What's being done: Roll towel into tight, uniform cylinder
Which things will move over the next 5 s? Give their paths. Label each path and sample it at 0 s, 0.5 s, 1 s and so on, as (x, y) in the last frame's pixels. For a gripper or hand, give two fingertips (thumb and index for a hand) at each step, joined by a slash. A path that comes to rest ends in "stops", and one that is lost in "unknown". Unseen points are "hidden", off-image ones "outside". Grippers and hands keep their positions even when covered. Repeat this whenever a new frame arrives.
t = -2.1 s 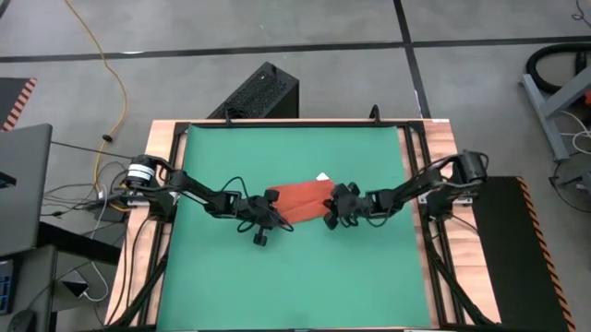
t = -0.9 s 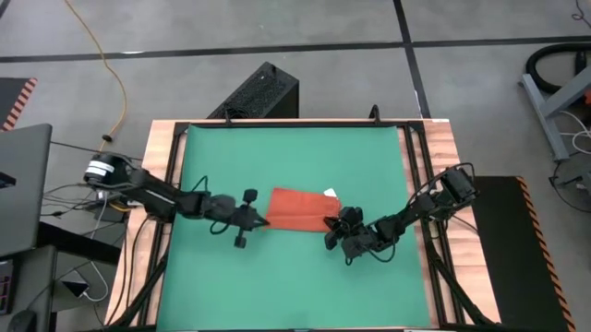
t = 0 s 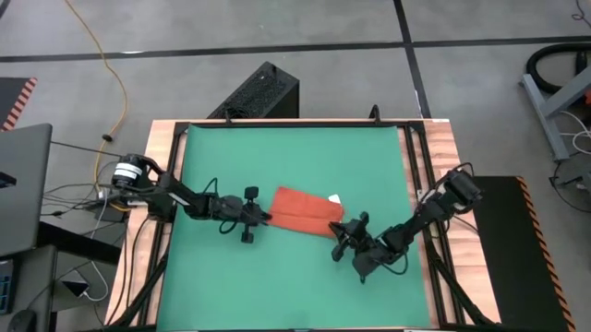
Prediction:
robot's left gripper: (272, 216)/(272, 217) (272, 216)/(272, 216) (272, 217)/(272, 217) (271, 221)/(271, 222) (281, 214)/(281, 214) (284, 210)/(284, 210) (280, 214)/(280, 214) (280, 216)/(280, 216) (279, 217)/(279, 217) (278, 222)/(278, 222) (279, 223)/(279, 223)
robot's right gripper: (328, 226)/(330, 224) (323, 239)/(327, 229) (320, 242)/(324, 227) (328, 234)/(332, 226) (330, 231)/(331, 230) (329, 233)/(330, 232) (332, 239)/(333, 238) (331, 240)/(332, 239) (334, 236)/(335, 236) (334, 231)/(335, 231) (336, 222)/(337, 222)

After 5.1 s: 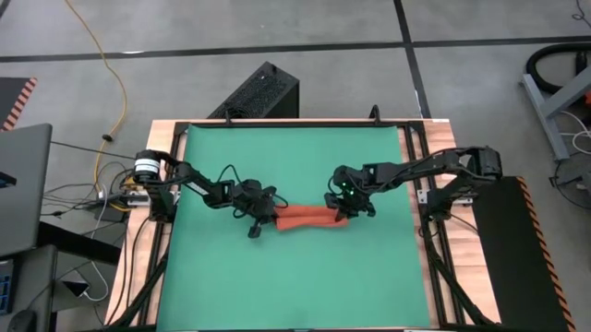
orange towel with white tag: (311, 217) (314, 214) (314, 214) (314, 213) (313, 212) (313, 211) (313, 211) (314, 207) (313, 205) stops
robot's left gripper: (280, 224)/(280, 224) (281, 214)/(281, 214) (274, 227)/(274, 227) (289, 226)/(289, 226) (292, 214)/(292, 214) (293, 207)/(293, 207) (292, 209)/(292, 209) (289, 206)/(289, 206) stops
robot's right gripper: (336, 221)/(337, 221) (337, 217)/(338, 217) (336, 216)/(337, 216) (336, 215)/(337, 215) (336, 216)/(337, 216) (335, 216)/(336, 216) (335, 218)/(336, 218) (334, 216)/(336, 216) (332, 210)/(337, 208) (335, 191)/(340, 188) (328, 205)/(331, 201)

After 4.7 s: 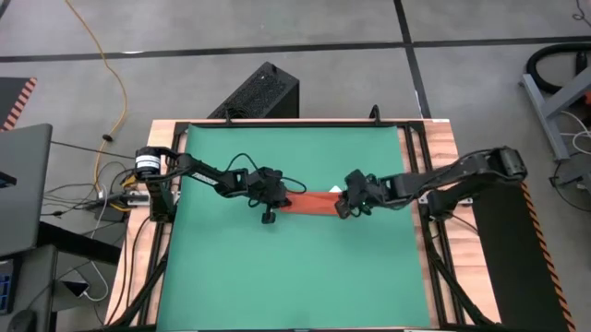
orange towel with white tag: (312, 203) (310, 203) (308, 201) (305, 200) (303, 199) (302, 197) (300, 195) stops
robot's left gripper: (285, 206)/(285, 206) (284, 205)/(284, 205) (284, 206)/(284, 206) (283, 207)/(283, 207) (291, 206)/(291, 206) (292, 202)/(292, 202) (287, 198)/(287, 198) (288, 201)/(288, 201) (289, 203)/(289, 203) (291, 195)/(291, 195) (281, 190)/(281, 190)
robot's right gripper: (337, 197)/(342, 194) (327, 209)/(329, 205) (329, 202)/(331, 199) (327, 198)/(329, 196) (325, 198)/(327, 196) (322, 197)/(325, 195) (319, 194)/(322, 192) (317, 198)/(320, 195) (322, 194)/(324, 192) (324, 196)/(324, 195) (322, 198)/(322, 197)

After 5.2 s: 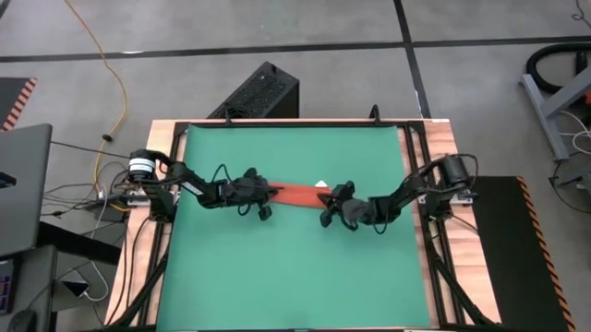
robot's left gripper: (278, 191)/(278, 191) (276, 192)/(276, 192) (276, 195)/(276, 195) (276, 194)/(276, 194) (279, 184)/(279, 184) (273, 186)/(273, 186) (275, 189)/(275, 189) (276, 185)/(276, 185) (244, 164)/(244, 164) (234, 170)/(234, 170) (233, 169)/(233, 169)
robot's right gripper: (317, 196)/(318, 195) (313, 189)/(314, 188) (309, 183)/(310, 182) (310, 190)/(311, 190) (310, 191)/(311, 190) (310, 192)/(311, 191) (308, 188)/(309, 187) (305, 186)/(306, 185) (346, 168)/(346, 166) (372, 175)/(372, 174) (373, 183)/(373, 182)

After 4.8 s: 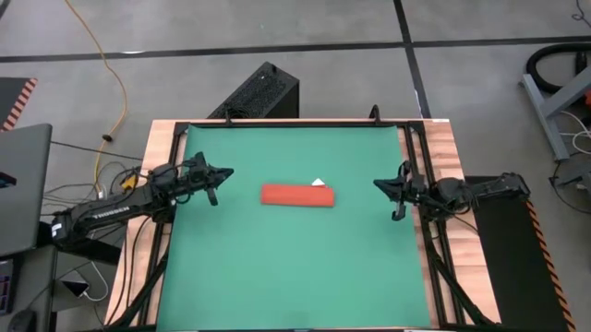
robot's left gripper: (234, 171)/(234, 171) (233, 168)/(233, 168) (232, 187)/(232, 187) (229, 199)/(229, 199) stops
robot's right gripper: (373, 182)/(373, 180) (372, 184)/(372, 183) (373, 180)/(374, 179) (380, 172)/(380, 171) (373, 186)/(373, 185) (372, 198)/(372, 196) stops

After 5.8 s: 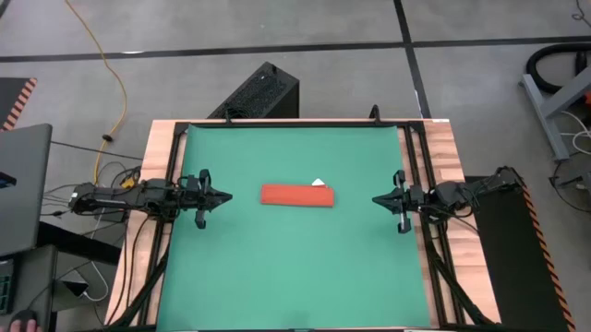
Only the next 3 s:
human hand: (2, 328)/(17, 322) (8, 325)/(26, 318) stops

